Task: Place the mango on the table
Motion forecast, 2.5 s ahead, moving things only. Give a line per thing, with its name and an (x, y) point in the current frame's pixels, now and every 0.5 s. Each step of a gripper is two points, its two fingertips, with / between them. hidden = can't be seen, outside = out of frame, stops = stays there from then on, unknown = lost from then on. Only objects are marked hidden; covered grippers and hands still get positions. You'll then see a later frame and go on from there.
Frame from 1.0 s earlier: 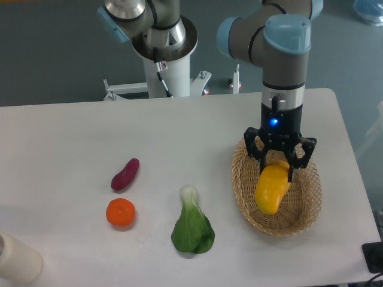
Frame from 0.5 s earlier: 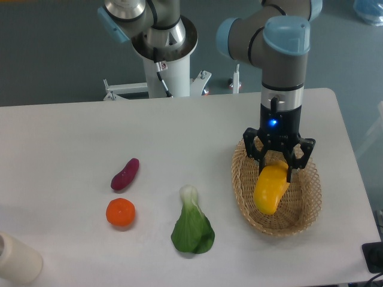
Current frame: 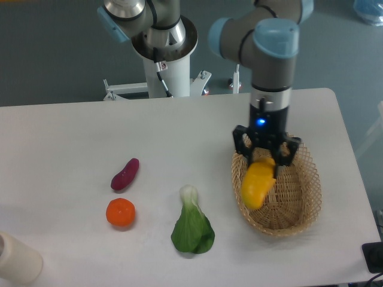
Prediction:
yellow mango: (258, 183) (203, 167) (185, 154) (178, 150) stops
gripper: (279, 179)/(258, 174) (219, 163)/(204, 155) (199, 147)/(188, 136) (191, 146)/(182, 135) (192, 149)/(179, 133) (197, 153)/(180, 132)

